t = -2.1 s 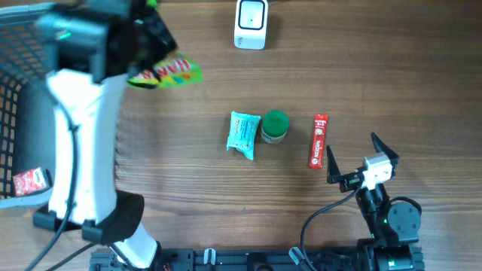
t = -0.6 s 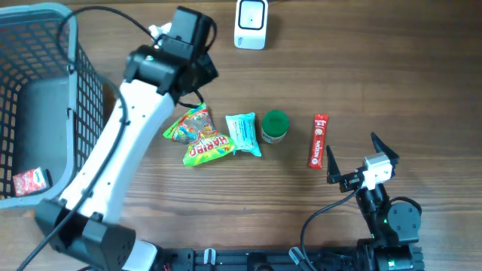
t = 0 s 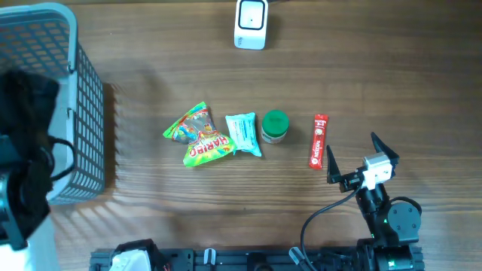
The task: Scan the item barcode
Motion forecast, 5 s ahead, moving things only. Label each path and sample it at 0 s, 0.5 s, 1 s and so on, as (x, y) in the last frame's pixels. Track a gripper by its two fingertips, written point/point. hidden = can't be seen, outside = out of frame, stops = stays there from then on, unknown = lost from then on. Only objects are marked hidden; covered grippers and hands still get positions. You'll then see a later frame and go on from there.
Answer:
robot's left gripper: (8, 134)/(25, 79) (8, 166)/outside (28, 179)/(19, 143) (41, 183)/(36, 149) (40, 196)/(32, 163) (38, 186)/(36, 171) (13, 151)/(10, 134) (62, 66)/(64, 47) (226, 85)/(240, 73) (231, 93)/(246, 79) (151, 25)/outside

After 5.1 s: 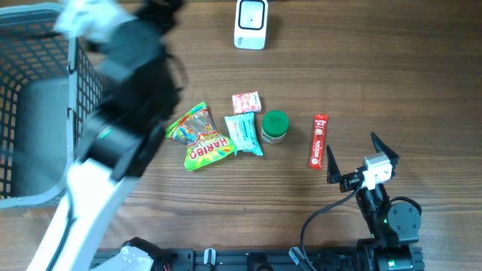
robot's left gripper: (97, 2)/outside outside outside outside outside outside outside outside outside outside/(34, 202) outside/(42, 200)
robot's right gripper: (329, 146)/(370, 134) (329, 146)/(370, 134) (329, 146)/(370, 134) (329, 146)/(370, 134) (311, 163)/(329, 147) (322, 162)/(346, 165) (313, 147)/(332, 171) (315, 139)/(334, 174) (326, 113)/(337, 152) (294, 105)/(301, 141) (273, 105)/(273, 139)

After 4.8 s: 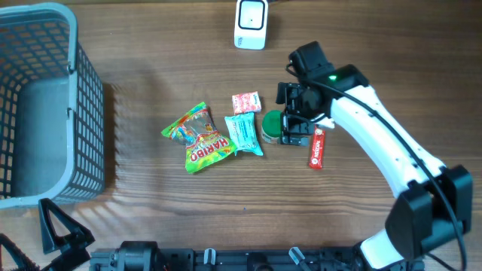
small jar with green lid: (275, 126) (275, 126) (276, 128) (295, 119) (300, 117) (300, 117) (299, 117) (299, 117) (299, 117) (298, 116) (294, 107)
robot's left gripper: outside/(42, 201) outside/(42, 200) (8, 233)/(52, 201) (18, 235)/(62, 202) (41, 191)/(78, 166) (92, 156)/(124, 137) (94, 163)/(126, 142) stops
robot's right gripper: (278, 104)/(279, 140) (272, 113)/(272, 144) (269, 120)/(281, 140) (284, 117)/(319, 119) (287, 107)/(323, 116) (289, 107)/(323, 122) (286, 102)/(314, 125) (284, 110)/(307, 133) (287, 110)/(306, 131) (289, 123)/(312, 135) (281, 102)/(307, 106)

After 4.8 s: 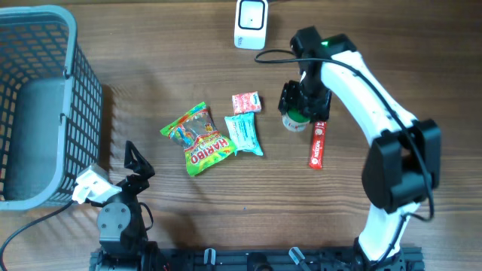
small jar with green lid: (297, 115) (291, 96) (292, 120) (292, 120) (296, 127) (279, 111) (287, 90) hidden hidden hidden (468, 98)
robot's right gripper: (284, 113)/(310, 119) (278, 98)/(304, 97) (277, 122)/(311, 122) (278, 116)/(312, 121) (284, 130)/(307, 133) (262, 109)/(287, 113) (266, 102)/(292, 107) (254, 13)/(280, 16) outside (288, 5)/(311, 2) (429, 71)/(453, 80)

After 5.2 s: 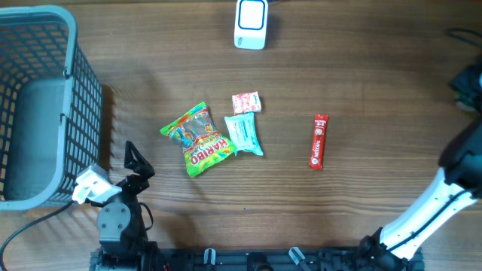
red Nescafe stick sachet: (319, 142) (319, 142) (319, 142) (319, 142) (319, 142) (304, 146) (268, 157) (238, 128) (230, 115) (224, 103) (222, 92)
robot's right gripper: (464, 89)/outside outside (380, 56)/(412, 84) (316, 133)/(345, 137) (313, 138)/(330, 138) (313, 137)/(325, 139) (274, 149)/(275, 149) (233, 122)/(233, 122) (230, 116)/(229, 115) (224, 97)/(224, 97) (220, 103)/(220, 103)

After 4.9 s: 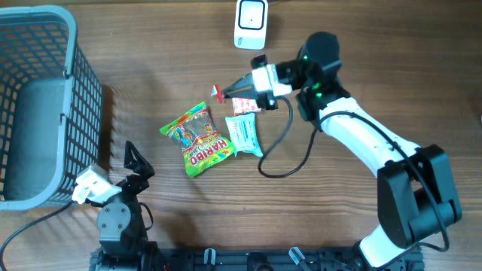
red Nescafe stick sachet: (218, 93) (238, 85) (240, 43) (274, 44) (399, 81) (459, 106) (463, 118) hidden (463, 118) stops
robot's right gripper: (220, 97)/(220, 97) (237, 93)/(237, 93) (235, 27)/(235, 27) (268, 38)/(268, 38) (440, 67)/(441, 67) (468, 99)/outside (412, 28)/(444, 59) (346, 55)/(385, 73) (259, 96)/(297, 91) (223, 131)/(253, 119) (219, 137)/(246, 124)

